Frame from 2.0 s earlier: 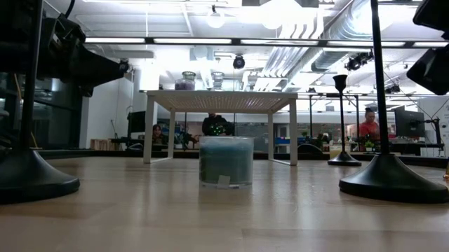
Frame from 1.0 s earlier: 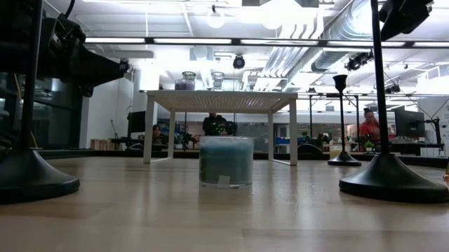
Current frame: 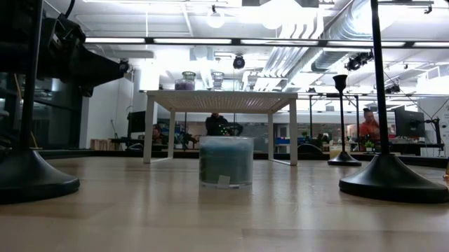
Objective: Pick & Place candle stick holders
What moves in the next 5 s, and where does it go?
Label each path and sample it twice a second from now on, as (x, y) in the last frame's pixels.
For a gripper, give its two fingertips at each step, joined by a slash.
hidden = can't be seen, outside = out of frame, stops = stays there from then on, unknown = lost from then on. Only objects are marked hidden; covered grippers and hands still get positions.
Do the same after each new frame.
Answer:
amber glass candlestick holder: (448, 168) (448, 168) (448, 168) (448, 163) (447, 153) (445, 145) (445, 136) (407, 95) (344, 49) (288, 24) (266, 26)
robot's right gripper: outside outside outside outside (432, 129)/outside (437, 129)/(447, 128) (440, 126)/outside (395, 77)/(402, 81) (332, 33)/(337, 39) outside/(283, 8) (250, 9)/(254, 16)

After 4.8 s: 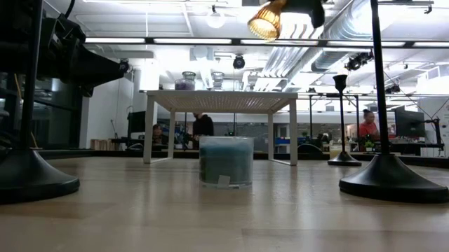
amber glass candlestick holder: (268, 19) (263, 37) (257, 55) (256, 77) (255, 83) (257, 84) (255, 85) stops
robot's right gripper: (266, 1)/(269, 9) (239, 19)/(245, 23) (252, 45)/(259, 48) (250, 69)/(257, 71) (248, 79)/(255, 81) (252, 82)/(260, 83) (249, 87)/(257, 88) (249, 89)/(257, 90) (247, 90)/(255, 91) (245, 91)/(256, 92) (244, 86)/(258, 89)

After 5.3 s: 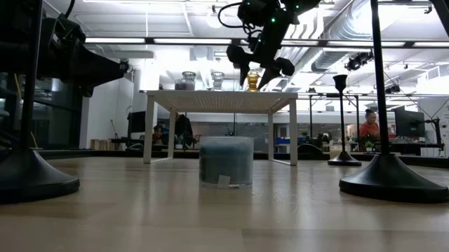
robot's right gripper: (241, 85)/(257, 88) (244, 65)/(260, 70) (264, 42)/(278, 47) (296, 57)/(311, 60) (313, 80)/(330, 82) (330, 109)/(349, 109) (338, 134)/(358, 134) (340, 148)/(360, 146) (345, 148)/(359, 147) (349, 150)/(358, 150) (352, 150)/(353, 150)

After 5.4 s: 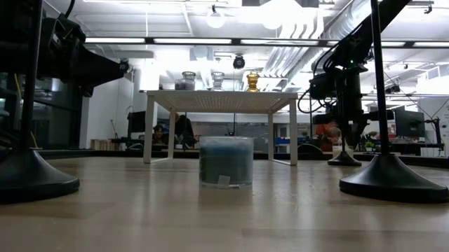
yellow candle in glass jar: (342, 150) (341, 141) (336, 115) (326, 78) (305, 55) (276, 42) (239, 51) (223, 67) (220, 79) (219, 83) (217, 84)
robot's right gripper: (352, 150)/(352, 150) (350, 139)/(350, 139) (347, 116)/(347, 116) (333, 77)/(333, 77) (317, 53)/(317, 53) (285, 45)/(285, 45) (245, 49)/(245, 49) (233, 69)/(233, 69) (231, 80)/(231, 80) (229, 84)/(229, 84) (228, 86)/(228, 86)

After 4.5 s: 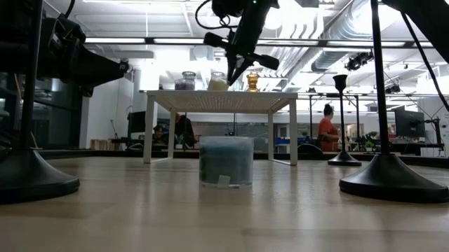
robot's right gripper: (229, 84)/(229, 84) (228, 86)/(228, 86) (230, 87)/(230, 87) (228, 87)/(228, 87) (228, 86)/(228, 86) (228, 86)/(228, 86) (224, 85)/(232, 87) (222, 75)/(231, 79) (223, 66)/(231, 70) (227, 67)/(227, 67) (228, 51)/(228, 51)

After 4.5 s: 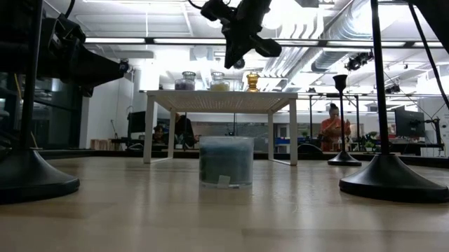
blue candle in glass jar: (226, 162) (226, 162) (226, 162) (226, 162) (226, 162) (226, 162) (226, 162) (226, 162) (228, 162) (229, 149) (230, 133)
robot's right gripper: (227, 67)/(227, 67) (228, 51)/(228, 51) (236, 27)/(236, 27) (246, 18)/(246, 18) (246, 39)/(263, 56) (215, 94)/(259, 111) (201, 120)/(255, 136) (198, 144)/(255, 157) (201, 158)/(253, 168) (205, 159)/(250, 168) (207, 142)/(253, 154)

